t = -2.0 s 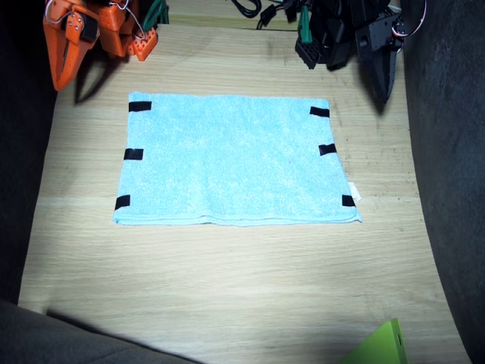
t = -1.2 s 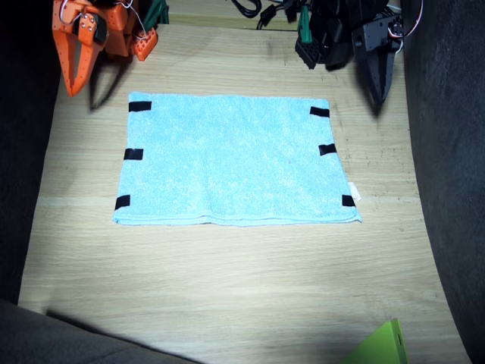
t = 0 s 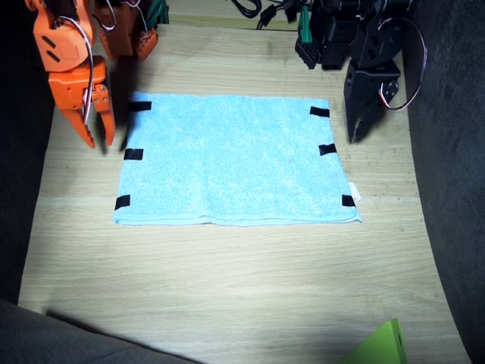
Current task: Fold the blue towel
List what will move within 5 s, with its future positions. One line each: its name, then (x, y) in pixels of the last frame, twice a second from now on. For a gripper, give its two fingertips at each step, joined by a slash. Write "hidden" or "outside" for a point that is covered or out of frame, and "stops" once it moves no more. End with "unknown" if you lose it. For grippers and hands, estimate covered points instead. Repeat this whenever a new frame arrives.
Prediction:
left gripper: (93, 146)/(109, 144) (104, 146)/(119, 143) (115, 146)/(130, 141) (122, 145)/(137, 140) (124, 146)/(138, 140) (124, 146)/(139, 140) (124, 146)/(139, 140) (124, 146)/(139, 140) (127, 145)/(136, 140) (128, 141)/(135, 137) (136, 134)/(143, 130)
right gripper: (351, 142)/(357, 140) (342, 140)/(352, 141) (333, 139)/(347, 141) (329, 137)/(344, 139) (328, 132)/(343, 136) (326, 131)/(341, 136) (325, 136)/(340, 140) (325, 139)/(337, 141) (324, 139)/(332, 139) (322, 136)/(330, 137) (318, 131)/(326, 133)

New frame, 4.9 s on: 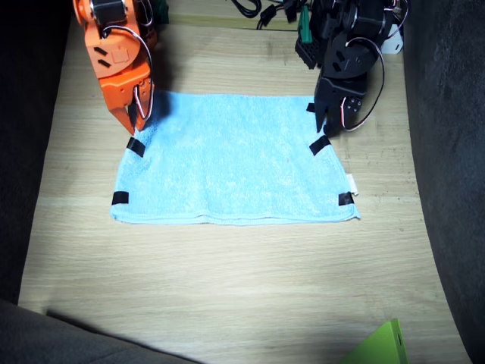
blue towel: (233, 161) (239, 161) (249, 160) (248, 162) (239, 159) (238, 159) (238, 159) (235, 159) stops
left gripper: (133, 134)/(139, 130) (158, 135)/(164, 129) (188, 135)/(192, 127) (206, 149)/(211, 141) (221, 139)/(225, 130) (225, 137)/(232, 128) (218, 136)/(230, 124) (178, 131)/(197, 120) (154, 127)/(176, 117) (152, 126)/(171, 116) (148, 125)/(161, 119)
right gripper: (318, 132)/(327, 133) (316, 128)/(324, 129) (312, 128)/(321, 129) (302, 130)/(310, 132) (269, 118)/(276, 121) (266, 112)/(273, 116) (264, 110)/(271, 115) (247, 112)/(255, 117) (236, 116)/(246, 124) (255, 123)/(265, 130) (274, 124)/(280, 124)

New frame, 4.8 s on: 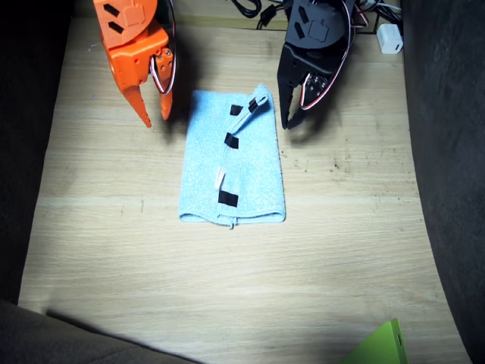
left gripper: (149, 127)/(165, 119) (147, 124)/(156, 118) (141, 122)/(145, 118) (107, 122)/(111, 119) (86, 111)/(90, 109) (83, 102)/(87, 100) (79, 96)/(83, 94) (75, 92)/(79, 90) stops
right gripper: (285, 129)/(290, 127) (259, 116)/(265, 118) (243, 107)/(250, 111) (312, 110)/(317, 109) (365, 116)/(370, 114) (375, 112)/(379, 111) (377, 104)/(381, 103) stops

